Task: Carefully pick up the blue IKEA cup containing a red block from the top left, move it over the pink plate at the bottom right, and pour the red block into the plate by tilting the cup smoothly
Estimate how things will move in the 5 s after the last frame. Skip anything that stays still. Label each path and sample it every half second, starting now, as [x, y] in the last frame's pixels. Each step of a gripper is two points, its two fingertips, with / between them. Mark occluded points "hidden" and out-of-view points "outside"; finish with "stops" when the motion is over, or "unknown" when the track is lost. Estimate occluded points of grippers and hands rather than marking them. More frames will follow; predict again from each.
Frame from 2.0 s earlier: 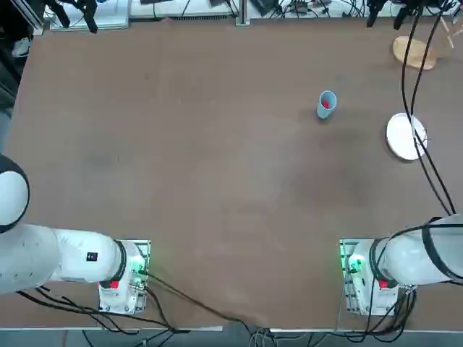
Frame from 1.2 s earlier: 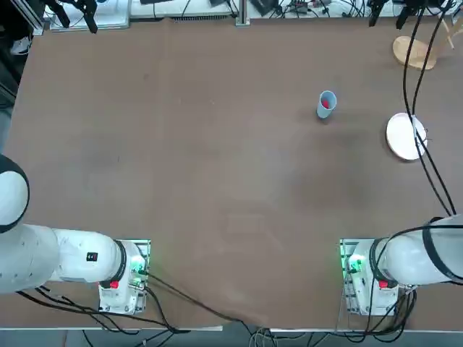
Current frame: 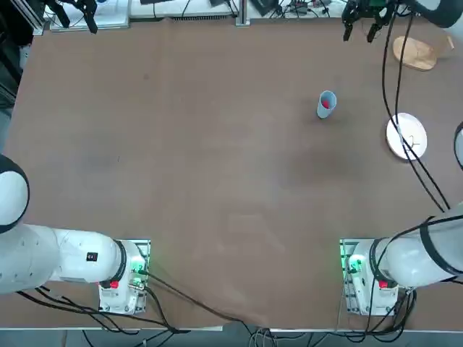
right gripper: [345, 40]/[369, 42] [336, 48]/[358, 50] [329, 61]/[351, 61] [323, 73]/[343, 72] [319, 82]/[338, 81] [316, 91]/[334, 89] [313, 99]/[330, 97] [311, 100]/[328, 98] stops

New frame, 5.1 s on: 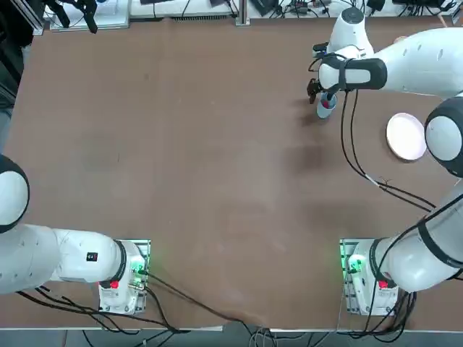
blue cup: [327, 104] [327, 104] [327, 104] [327, 104] [328, 105] [329, 106] [335, 107] [355, 102] [382, 102] [399, 109] [406, 115]
red block: [325, 105] [325, 105] [325, 105] [326, 105] [328, 105] [329, 105] [335, 106] [341, 103] hidden hidden hidden
right gripper: [311, 103]/[328, 101] [312, 105]/[328, 103] [313, 106]/[327, 104] [316, 108]/[326, 106] [319, 107]/[323, 105] [320, 107]/[324, 106] [326, 108]/[329, 107] [345, 101]/[349, 100] [372, 101]/[375, 100] [389, 108]/[392, 107] [396, 112]/[400, 112]

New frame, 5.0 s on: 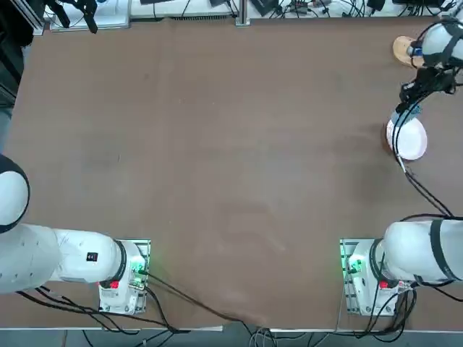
blue cup: [406, 115] [404, 121] [402, 124] [402, 130] [401, 132] [401, 131] [401, 131] [405, 129] stops
right gripper: [396, 112]/[400, 112] [397, 116]/[401, 116] [397, 119]/[401, 119] [399, 122]/[402, 124] [401, 123]/[404, 126] [402, 123]/[405, 125] [404, 122]/[406, 125] [409, 122]/[411, 125] stops

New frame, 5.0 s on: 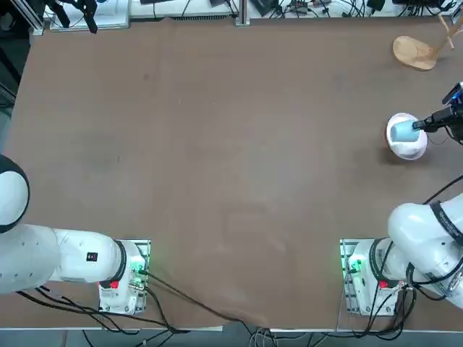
blue cup: [405, 131] [404, 128] [404, 128] [405, 127] [407, 127] [409, 124] [409, 125] [403, 111] [395, 94] [382, 88] [381, 85]
red block: hidden hidden hidden hidden hidden [409, 140] [416, 145] stops
right gripper: [412, 124]/[413, 127] [412, 122]/[412, 125] [412, 121]/[413, 124] [414, 121]/[415, 124] [416, 120]/[417, 123] [419, 119]/[420, 121] [418, 119]/[419, 122] [410, 104]/[412, 107] [398, 87]/[400, 90] [378, 85]/[381, 87] [374, 82]/[377, 83]

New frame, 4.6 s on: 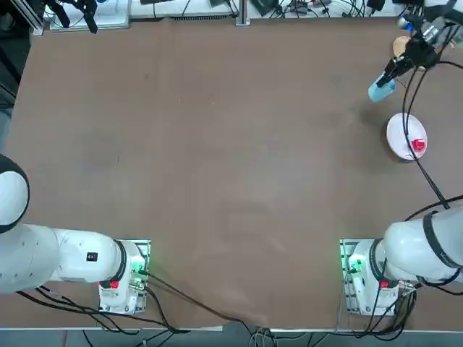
blue cup: [382, 87] [381, 85] [374, 81] [359, 83] [345, 91] [337, 99] [333, 102] stops
right gripper: [377, 85]/[380, 86] [373, 81]/[376, 82] [363, 76]/[367, 76] [348, 78]/[352, 78] [335, 86]/[338, 85] [327, 94]/[330, 93] [322, 98]/[326, 97] [320, 100]/[324, 99] [319, 99]/[326, 100] [317, 94]/[327, 97] [317, 75]/[331, 80]

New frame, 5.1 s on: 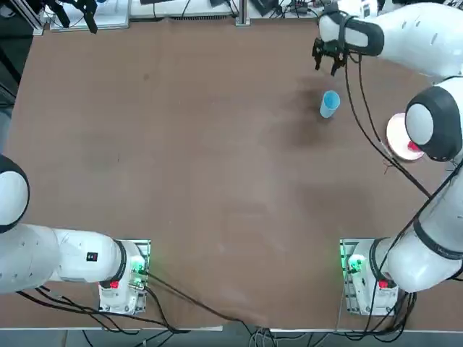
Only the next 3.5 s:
right gripper: [317, 69]/[332, 75] [326, 50]/[344, 55] [348, 38]/[369, 40] [374, 26]/[397, 28] [371, 21]/[396, 25] [372, 32]/[397, 35] [373, 28]/[399, 33] [374, 27]/[399, 32]

